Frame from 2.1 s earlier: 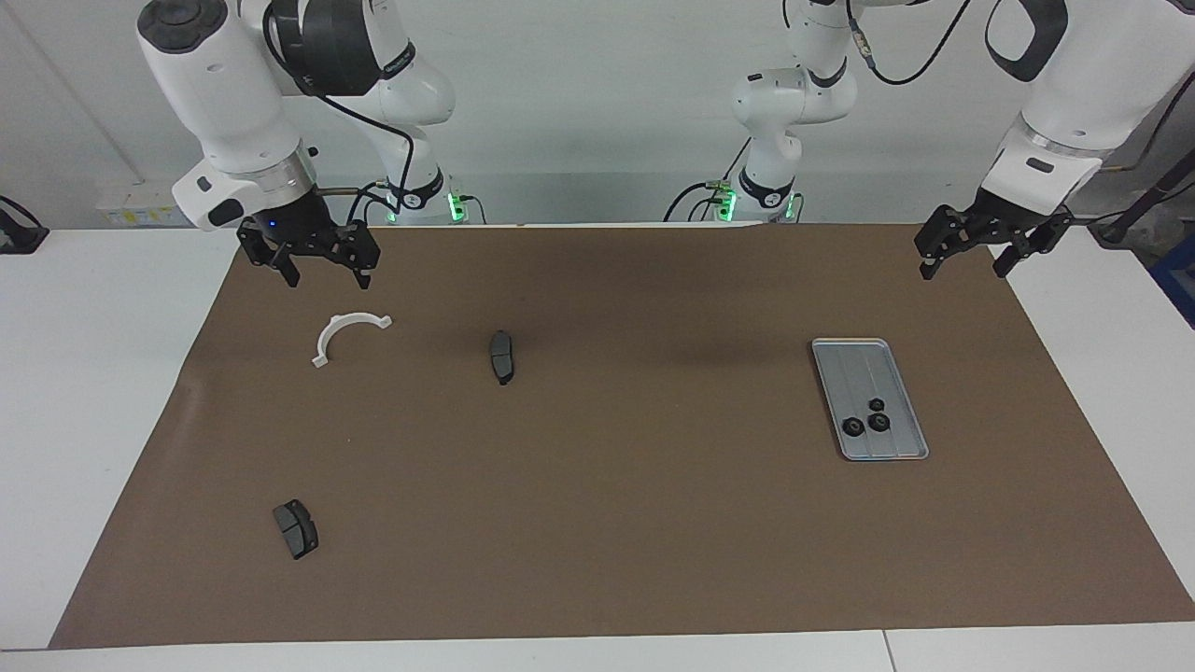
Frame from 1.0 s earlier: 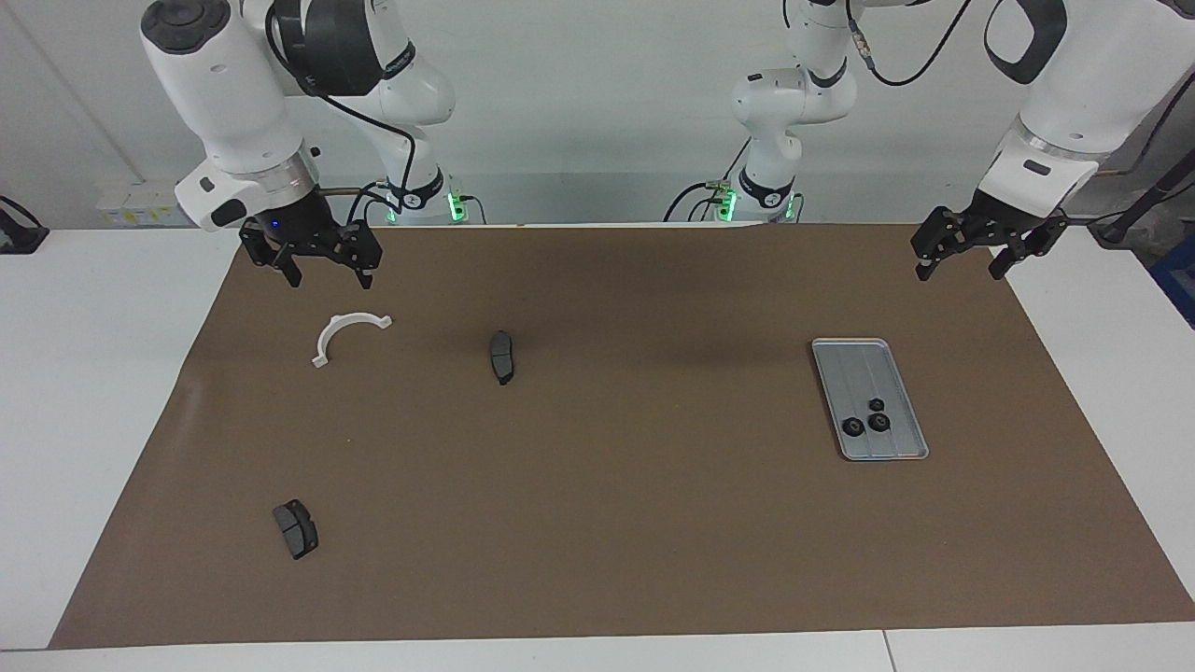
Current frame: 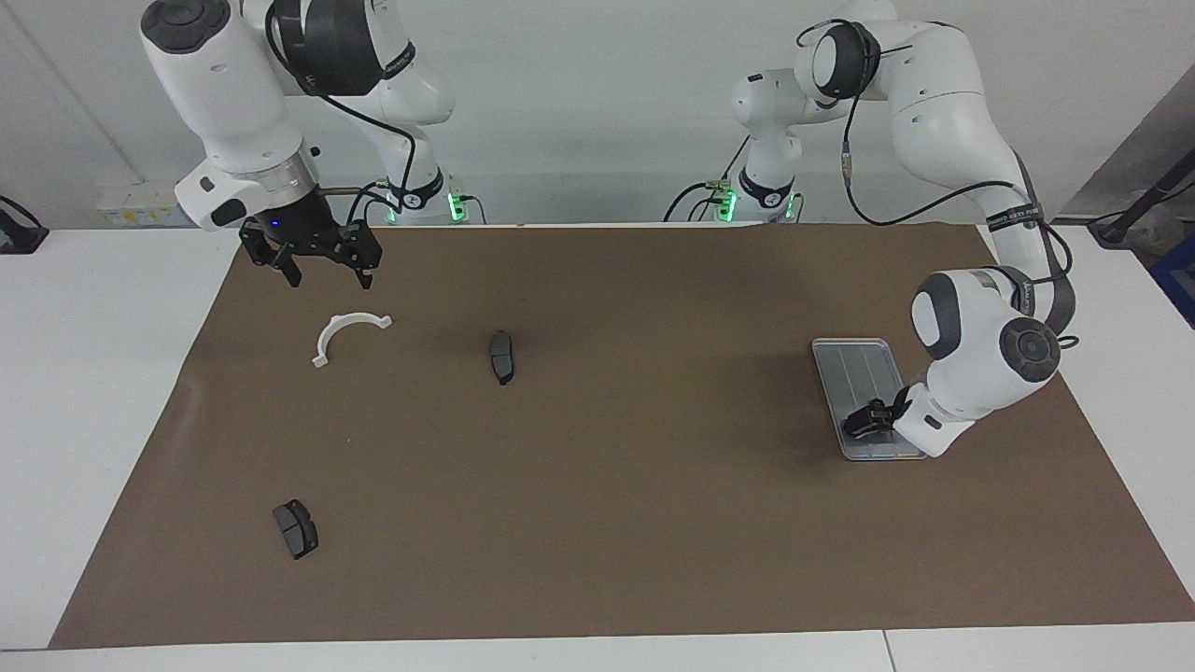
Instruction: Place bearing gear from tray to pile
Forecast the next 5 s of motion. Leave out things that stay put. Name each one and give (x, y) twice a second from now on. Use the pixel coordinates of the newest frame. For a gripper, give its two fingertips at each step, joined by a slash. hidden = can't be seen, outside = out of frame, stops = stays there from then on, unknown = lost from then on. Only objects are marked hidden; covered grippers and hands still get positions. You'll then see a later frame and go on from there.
black bearing gear: (853, 427) (853, 427) (853, 427) (853, 427) (853, 427) (853, 427) (853, 427) (856, 428) (810, 428) (695, 416) (618, 401)
robot's left gripper: (860, 434)/(910, 432) (859, 435)/(900, 433) (860, 442)/(895, 426) (863, 449)/(886, 419) (852, 445)/(869, 412) (847, 433)/(863, 403) (847, 434)/(857, 414) (851, 433)/(858, 418) (836, 446)/(844, 431) (686, 421)/(697, 407) (616, 408)/(628, 396)

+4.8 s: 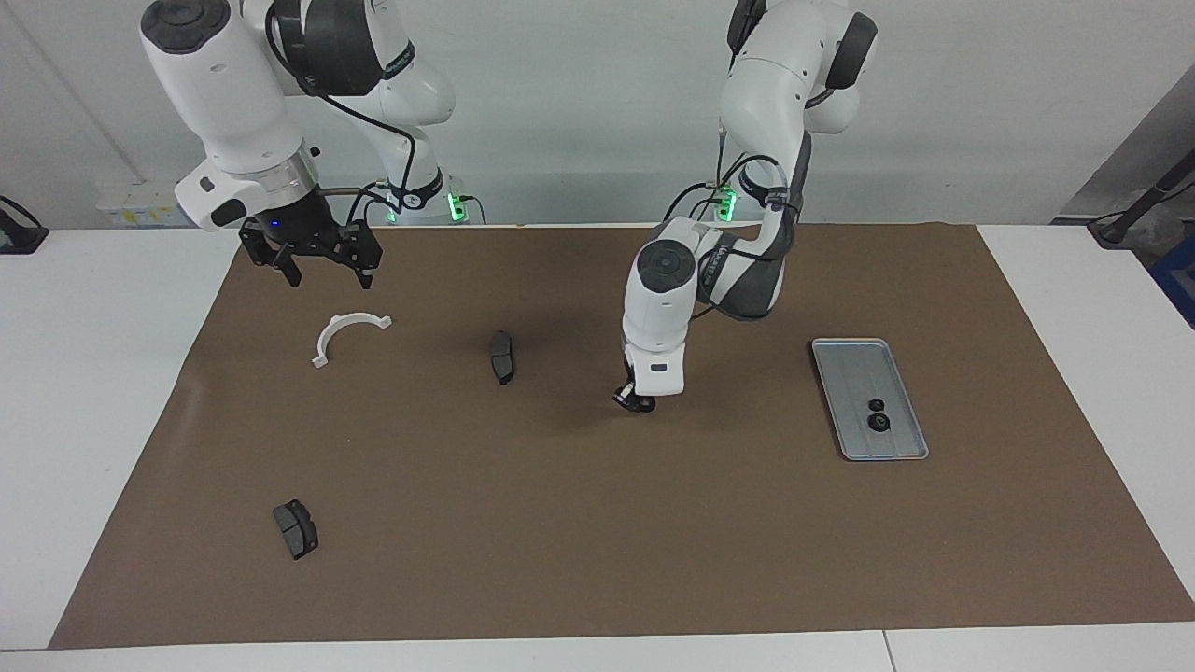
black bearing gear: (629, 403) (606, 400) (614, 403) (614, 403) (614, 403) (614, 403) (614, 403) (614, 403) (613, 405) (567, 410) (479, 415)
robot's left gripper: (635, 411)/(647, 398) (601, 408)/(616, 392) (619, 428)/(645, 398) (769, 455)/(796, 424) (856, 454)/(893, 439) (875, 448)/(913, 447) (861, 439)/(896, 440) (861, 430)/(896, 432) (863, 425)/(896, 427) (870, 424)/(890, 425) (878, 431)/(897, 432)
robot's right gripper: (299, 282)/(364, 284) (299, 282)/(364, 284) (312, 279)/(378, 280) (410, 309)/(472, 310) (499, 359)/(555, 360) (556, 377)/(608, 378) (597, 398)/(639, 400) (601, 400)/(635, 402) (608, 403)/(626, 404) (563, 416)/(582, 419) (463, 413)/(482, 415)

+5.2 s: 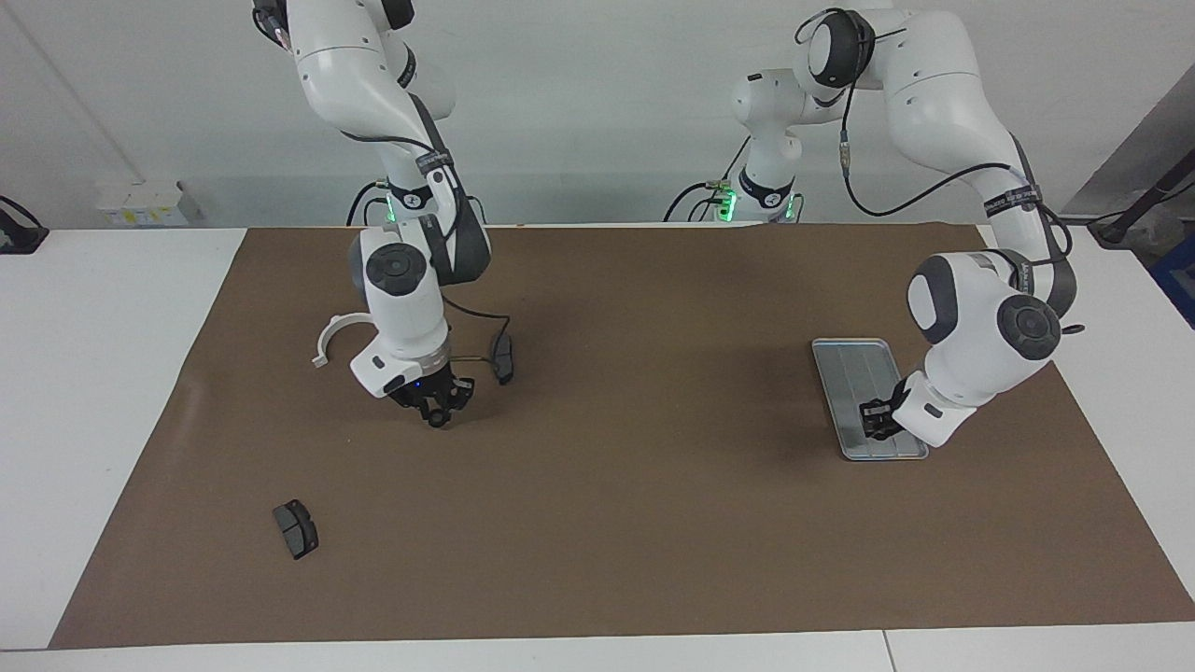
black bearing gear: (437, 416) (375, 408) (336, 401) stops
black bearing gear: (876, 426) (753, 396) (650, 401) (637, 420) stops
robot's left gripper: (868, 433)/(888, 431) (750, 401)/(769, 394) (647, 406)/(664, 398) (619, 410)/(655, 393) (655, 420)/(699, 396) (780, 391)/(828, 368) (850, 395)/(902, 383) (882, 415)/(932, 408) (863, 425)/(907, 420) (858, 418)/(895, 413) (868, 412)/(904, 408)
robot's right gripper: (425, 416)/(444, 417) (360, 406)/(379, 407) (322, 398)/(343, 399) (304, 394)/(358, 396) (404, 398)/(458, 402) (504, 413)/(557, 420) (577, 425)/(628, 435) (601, 418)/(649, 425) (609, 422)/(645, 427) (621, 425)/(649, 429) (622, 425)/(650, 428)

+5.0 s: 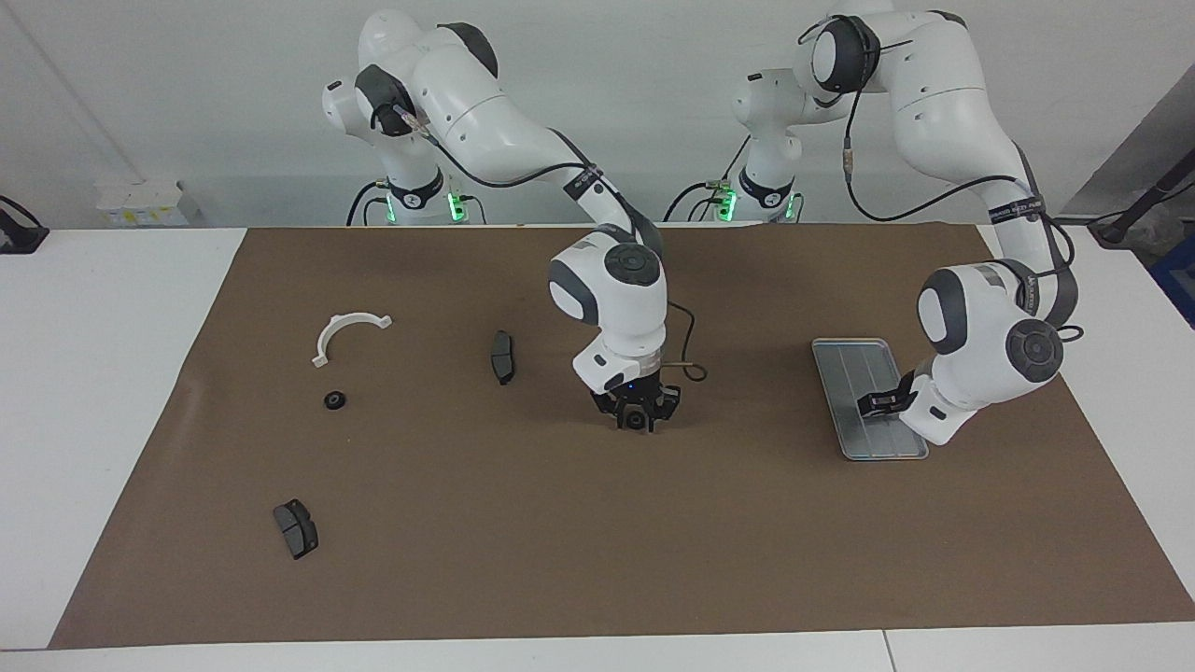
black bearing gear: (637, 420) (637, 420) (597, 427) (505, 408) (431, 389) (389, 381) (392, 376) (415, 373) stops
small black bearing gear: (876, 405) (876, 405) (876, 405) (876, 405) (876, 405) (876, 405) (876, 405) (872, 405) (847, 405) (805, 401) (669, 371)
robot's left gripper: (868, 412)/(904, 407) (874, 387)/(910, 383) (866, 373)/(902, 369) (859, 398)/(894, 394) (858, 406)/(892, 403) (861, 407)/(888, 404) (870, 406)/(887, 405) (874, 406)/(886, 405) (881, 411)/(894, 409) (803, 405)/(816, 402) (656, 369)/(668, 364)
robot's right gripper: (622, 425)/(650, 428) (626, 426)/(645, 428) (590, 434)/(609, 437) (493, 409)/(512, 412) (422, 394)/(441, 394) (374, 384)/(393, 383) (380, 381)/(398, 379) (410, 377)/(429, 375) (385, 375)/(436, 372) (337, 333)/(398, 334) (305, 295)/(372, 297)

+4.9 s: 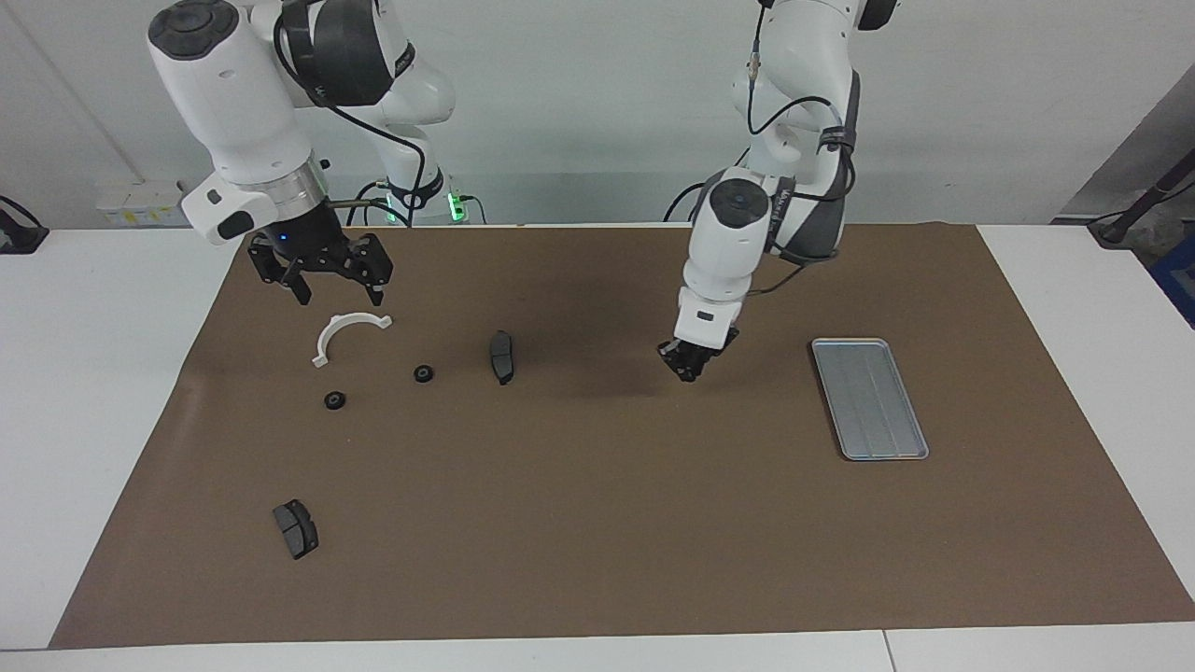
small black bearing gear: (685, 375) (624, 360) (613, 371) stops
robot's left gripper: (688, 381)/(699, 376) (617, 361)/(631, 355) (606, 369)/(637, 356) (701, 380)/(733, 364) (842, 383)/(884, 371) (878, 317)/(937, 308) (879, 310)/(939, 303) (882, 313)/(941, 306) (883, 308)/(942, 302) (878, 297)/(936, 291) (872, 301)/(930, 295)
robot's right gripper: (309, 301)/(376, 302) (295, 291)/(362, 293) (300, 287)/(367, 289) (304, 282)/(371, 284) (327, 297)/(393, 299) (464, 340)/(522, 345) (545, 362)/(597, 370) (589, 375)/(636, 383) (609, 378)/(621, 380) stops

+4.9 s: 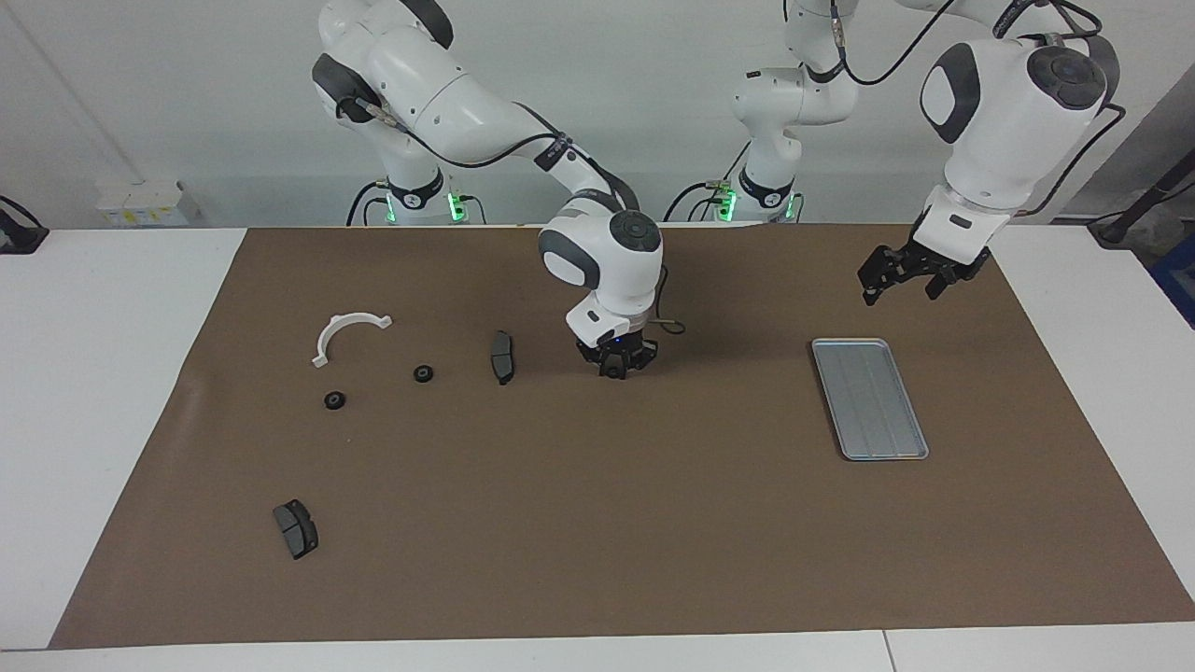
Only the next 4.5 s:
small black bearing gear: (612, 371) (591, 381) (499, 413) (414, 439) (386, 446) stops
robot's left gripper: (873, 300)/(931, 294) (872, 300)/(929, 294) (870, 301)/(927, 295) (869, 301)/(926, 295) (868, 303)/(926, 297) (869, 319)/(925, 313) (858, 353)/(910, 345) (882, 314)/(939, 307) (909, 249)/(972, 244) (904, 256)/(966, 251)
robot's right gripper: (603, 374)/(622, 377) (588, 382)/(601, 384) (490, 417)/(503, 419) (398, 442)/(411, 442) (345, 448)/(387, 451) (307, 401)/(366, 405) (258, 310)/(323, 315) (255, 279)/(320, 285) (268, 278)/(335, 283) (271, 275)/(338, 279)

